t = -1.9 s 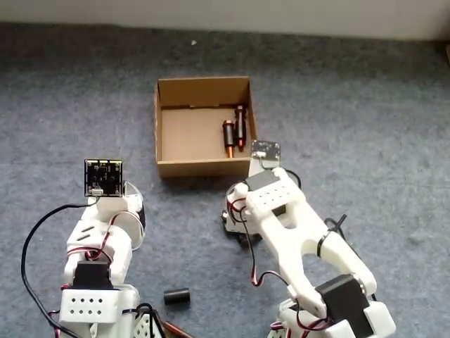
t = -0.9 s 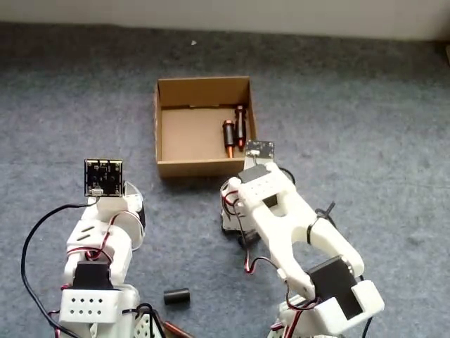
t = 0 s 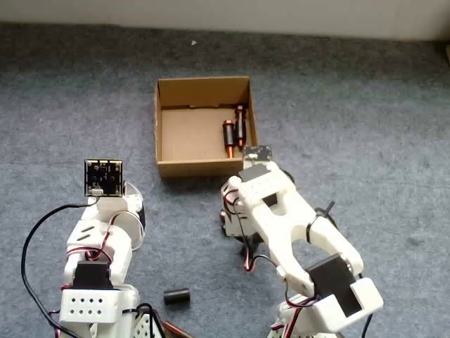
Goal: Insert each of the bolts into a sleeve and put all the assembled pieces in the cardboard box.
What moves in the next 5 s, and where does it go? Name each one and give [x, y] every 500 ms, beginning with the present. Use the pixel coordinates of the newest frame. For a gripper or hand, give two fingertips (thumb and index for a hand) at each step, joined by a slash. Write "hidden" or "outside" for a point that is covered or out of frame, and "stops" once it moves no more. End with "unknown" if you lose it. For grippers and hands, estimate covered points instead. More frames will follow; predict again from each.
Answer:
black sleeve: [252, 244] [253, 249] [255, 255] [256, 261] [256, 261] hidden [304, 202] hidden hidden hidden hidden
left gripper: [112, 183]/[127, 182] [112, 183]/[126, 182] [112, 183]/[125, 182] [111, 183]/[124, 182] [111, 183]/[124, 182] [111, 183]/[124, 182] [122, 190]/[141, 196] [151, 200]/[166, 214] [183, 210]/[192, 232] [216, 220]/[217, 250] [238, 218]/[239, 244]
right gripper: [244, 244]/[260, 241] [246, 248]/[263, 244] [248, 252]/[267, 246] [250, 256]/[270, 249] [249, 259]/[265, 255] [265, 234]/[280, 232] [293, 209]/[307, 211] [308, 205]/[322, 210] [320, 206]/[332, 213] [332, 207]/[343, 216] [340, 209]/[351, 218]

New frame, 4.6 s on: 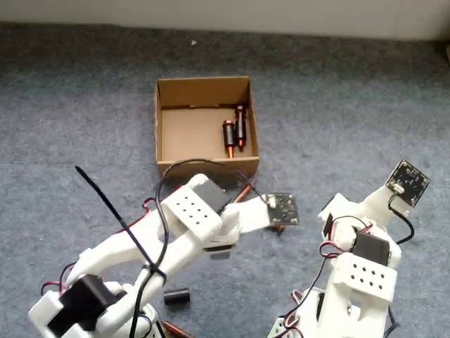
black sleeve: hidden hidden hidden hidden hidden hidden [292, 184] [250, 180] [209, 186] hidden hidden
copper bolt: [262, 219] [262, 219] [262, 219] hidden hidden hidden hidden [161, 146] [156, 141] [176, 149] [197, 159]
left gripper: [222, 223]/[222, 254] [242, 217]/[244, 241] [262, 211]/[265, 229] [270, 215]/[269, 226] [268, 204]/[267, 213] [232, 179]/[237, 187] [185, 170]/[194, 175] [159, 148]/[172, 150] [150, 138]/[164, 137] [170, 145]/[185, 146] [192, 154]/[207, 157]
right gripper: [334, 207]/[345, 216] [342, 209]/[353, 219] [350, 212]/[360, 222] [352, 212]/[361, 223] [352, 212]/[361, 223] [337, 208]/[348, 217] [292, 189]/[309, 194] [239, 180]/[258, 181] [199, 189]/[218, 183] [193, 192]/[210, 182] [194, 191]/[210, 179]

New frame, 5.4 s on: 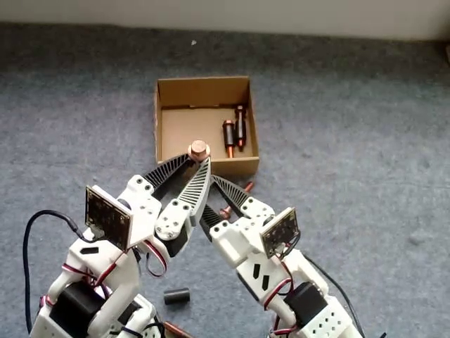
black sleeve: hidden [200, 187] [200, 190] [222, 185] [225, 165] [223, 142] [221, 118] [175, 149] stops
copper bolt: [199, 160] [202, 165] [201, 183] [222, 183] [225, 164] [223, 142] [221, 120] [176, 149] stops
left gripper: [193, 156]/[209, 158] [196, 160]/[213, 164] [191, 167]/[215, 179] [123, 176]/[160, 177] [99, 184]/[136, 181] [89, 192]/[123, 188] [79, 201]/[111, 196] [79, 201]/[111, 196] [79, 201]/[111, 196] [79, 200]/[110, 194] [70, 198]/[101, 190]
right gripper: [195, 189]/[212, 176] [195, 192]/[211, 178] [193, 192]/[211, 178] [212, 184]/[230, 176] [216, 165]/[233, 160] [215, 145]/[231, 140] [213, 125]/[229, 120] [213, 139]/[243, 132] [219, 194]/[249, 182] [211, 275]/[231, 256] [195, 301]/[210, 279]

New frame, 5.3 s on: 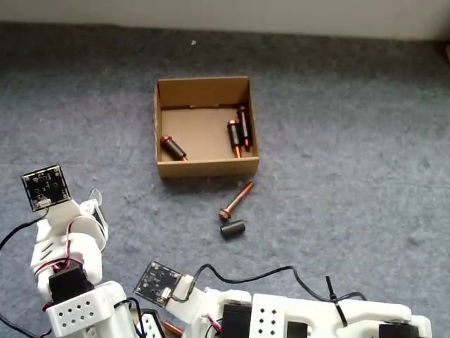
left gripper: [65, 197]/[96, 189] [65, 197]/[96, 189] [65, 197]/[96, 189] [65, 197]/[96, 189] [65, 197]/[96, 189] [65, 197]/[96, 189] [65, 197]/[96, 189] [65, 197]/[96, 189] [78, 198]/[110, 192] [101, 204]/[134, 201] [106, 212]/[139, 212]
right gripper: [187, 315]/[199, 291] [185, 314]/[197, 291] [183, 311]/[196, 289] [201, 269]/[221, 256] [221, 221]/[249, 219] [219, 222]/[245, 226] [222, 220]/[247, 227] [218, 224]/[243, 229] [221, 228]/[244, 233] [223, 229]/[246, 234] [225, 232]/[247, 234]

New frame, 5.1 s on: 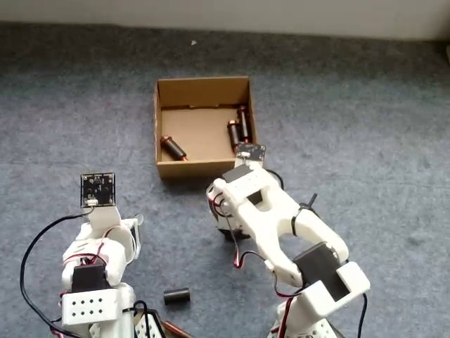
black sleeve: [236, 233] [245, 217] hidden hidden [290, 180] [290, 178] [290, 177] [285, 181] [257, 208] stops
black sleeve: [177, 296] [177, 296] [177, 296] [177, 296] hidden hidden hidden hidden hidden [139, 242] hidden
copper bolt: [185, 334] [185, 334] [185, 334] hidden [177, 281] [170, 276] [163, 271] [157, 267] stops
left gripper: [107, 215]/[140, 215] [113, 214]/[146, 214] [113, 215]/[146, 215] [113, 215]/[147, 216] [116, 216]/[149, 218] [123, 217]/[156, 221] [131, 218]/[163, 225] [135, 213]/[167, 220] [129, 182]/[160, 184] [100, 170]/[134, 170] [125, 214]/[155, 225]
right gripper: [225, 232]/[247, 234] [240, 210]/[261, 211] [263, 184]/[283, 189] [276, 181]/[295, 187] [278, 180]/[297, 185] [277, 178]/[298, 184] [277, 176]/[298, 182] [272, 180]/[293, 185] [245, 208]/[266, 204] stops
human hand: outside outside outside [197, 312]/[179, 295] [191, 274]/[185, 261] outside outside outside outside outside outside

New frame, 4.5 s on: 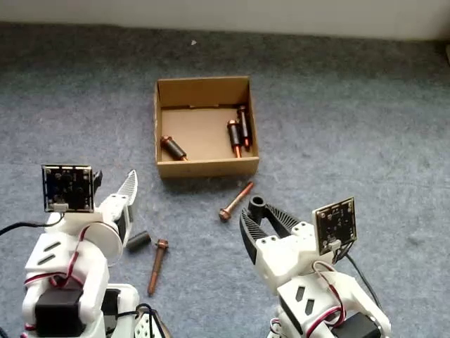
black sleeve: [257, 208] [257, 208] [257, 208] [257, 208] [257, 208] [257, 208] [257, 208] [257, 208] [253, 209] [249, 211] [230, 218]
copper bolt: [157, 267] [157, 267] [156, 267] [153, 266] [151, 273] [151, 273] [151, 273] [153, 274] [154, 242] [155, 201] [153, 169]
left gripper: [100, 170]/[134, 170] [125, 214]/[155, 225] [138, 235]/[163, 247] [142, 242]/[162, 248] [149, 236]/[168, 246] [149, 234]/[173, 247] [141, 251]/[166, 263] [147, 260]/[162, 266] [149, 231]/[163, 236] [150, 193]/[165, 198] [148, 162]/[163, 164]
right gripper: [244, 209]/[266, 205] [244, 209]/[266, 205] [244, 209]/[266, 205] [244, 209]/[266, 205] [244, 209]/[266, 205] [244, 209]/[266, 205] [244, 209]/[266, 205] [244, 209]/[266, 205] [241, 211]/[262, 205] [237, 213]/[258, 205] [218, 221]/[238, 210]

